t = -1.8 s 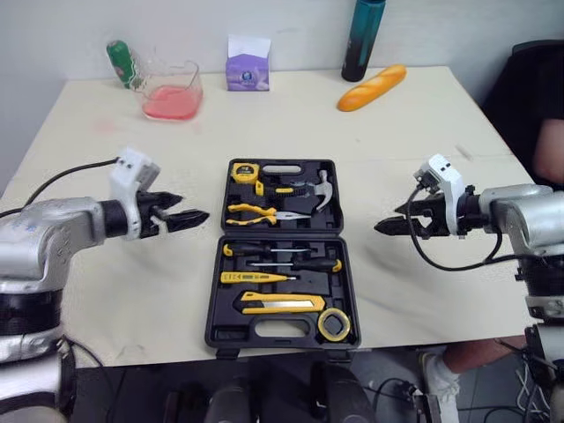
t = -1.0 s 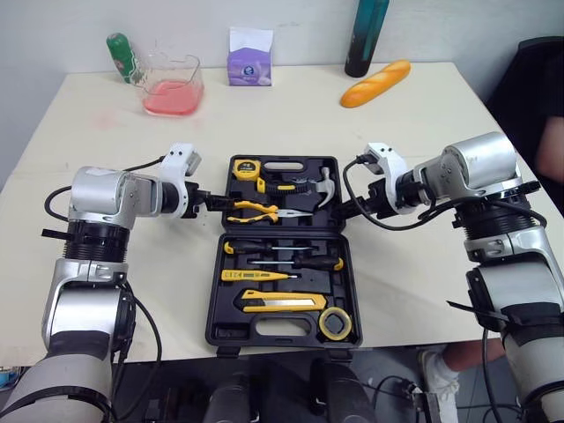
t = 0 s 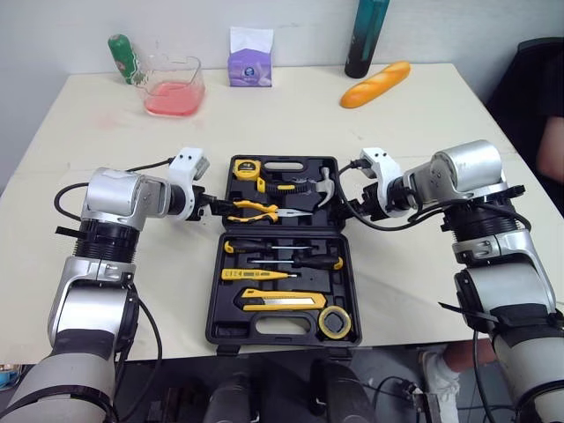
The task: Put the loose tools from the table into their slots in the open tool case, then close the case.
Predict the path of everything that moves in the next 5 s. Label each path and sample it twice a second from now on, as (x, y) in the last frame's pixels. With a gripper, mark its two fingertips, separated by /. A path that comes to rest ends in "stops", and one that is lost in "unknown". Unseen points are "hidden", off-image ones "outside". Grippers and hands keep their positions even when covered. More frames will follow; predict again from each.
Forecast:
black tool case: (283, 254) (282, 244) (282, 231) (283, 215) (284, 229) (287, 246) (290, 248) (292, 248) (294, 248) (299, 249) (306, 247)
left gripper: (240, 209)/(234, 210) (239, 202)/(233, 205) (234, 193)/(231, 198) (226, 184)/(226, 189) (212, 191)/(220, 204) (169, 205)/(188, 225) (163, 206)/(183, 225) (193, 202)/(206, 214) (224, 197)/(230, 203) (238, 201)/(241, 206) (236, 218)/(237, 224)
right gripper: (331, 212)/(327, 211) (332, 203)/(328, 200) (335, 193)/(331, 192) (341, 183)/(337, 186) (358, 196)/(349, 206) (387, 216)/(373, 237) (390, 239)/(379, 261) (374, 267)/(367, 282) (358, 295)/(355, 304) (348, 302)/(346, 307) (350, 284)/(348, 289)

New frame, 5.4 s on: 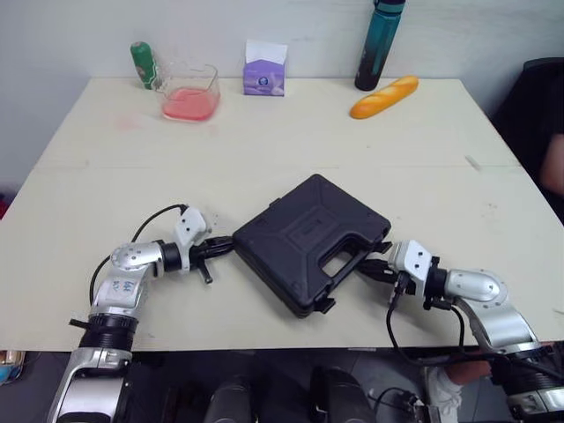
left gripper: (234, 238)/(235, 244) (234, 238)/(235, 241) (315, 219)/(316, 225) (366, 209)/(367, 213) (373, 219)/(374, 223) (368, 224)/(368, 228) (364, 225)/(364, 229) (360, 225)/(360, 229) (358, 224)/(358, 228) (358, 223)/(358, 227) (342, 242)/(342, 248)
right gripper: (358, 263)/(356, 268) (359, 262)/(357, 266) (394, 277)/(391, 281) (404, 270)/(400, 274) (397, 267)/(394, 271) (391, 252)/(388, 256) (384, 245)/(381, 249) (375, 243)/(373, 248) (373, 239)/(371, 243) (382, 242)/(380, 247) (384, 272)/(381, 278)

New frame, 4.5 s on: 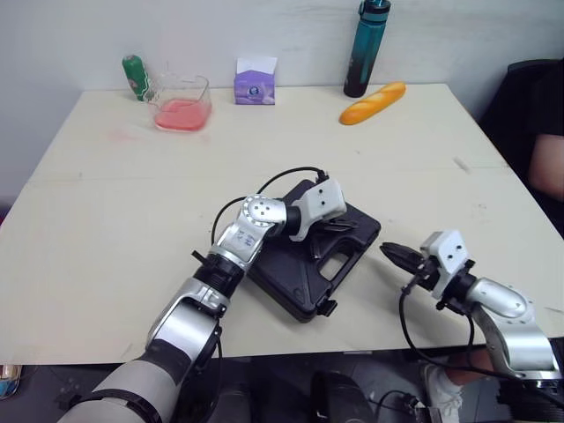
left gripper: (358, 223)/(358, 227) (342, 242)/(342, 248) (331, 259)/(331, 265) (321, 275)/(321, 280) (316, 281)/(316, 286) (315, 281)/(315, 286) (314, 281)/(314, 286) (312, 280)/(312, 286) (292, 278)/(294, 285) (200, 262)/(215, 281) (107, 247)/(135, 277)
right gripper: (382, 242)/(380, 247) (384, 272)/(381, 278) (369, 289)/(366, 294) (350, 303)/(347, 308) (335, 306)/(333, 311) (327, 303)/(326, 308) (329, 306)/(327, 311) (326, 304)/(325, 309) (340, 296)/(336, 304) (413, 263)/(402, 284) (486, 229)/(467, 265)

